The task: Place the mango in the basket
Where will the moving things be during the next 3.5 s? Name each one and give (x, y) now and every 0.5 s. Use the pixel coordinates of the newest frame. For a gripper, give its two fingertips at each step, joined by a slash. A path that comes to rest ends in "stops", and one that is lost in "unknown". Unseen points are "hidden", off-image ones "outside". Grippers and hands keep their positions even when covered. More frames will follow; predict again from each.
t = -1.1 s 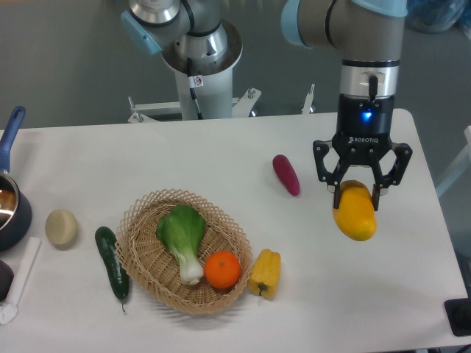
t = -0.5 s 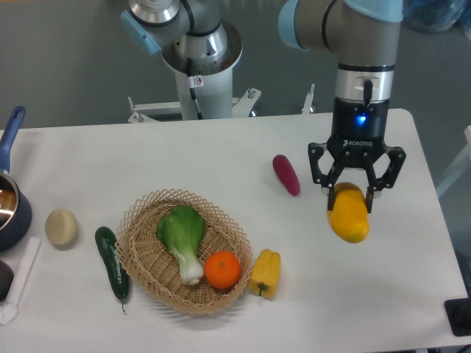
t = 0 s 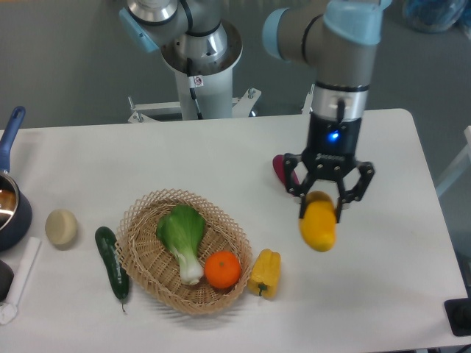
yellow mango: (318, 221) (255, 236) (214, 240) (193, 239) (198, 236) (203, 240) (208, 242) (209, 242)
gripper: (338, 218)/(312, 215) (280, 236)/(255, 234) (216, 243)/(194, 238) (212, 237)/(195, 228) (220, 234)/(201, 224) (227, 240)/(194, 220) (266, 238)/(227, 223) (367, 208)/(319, 195)

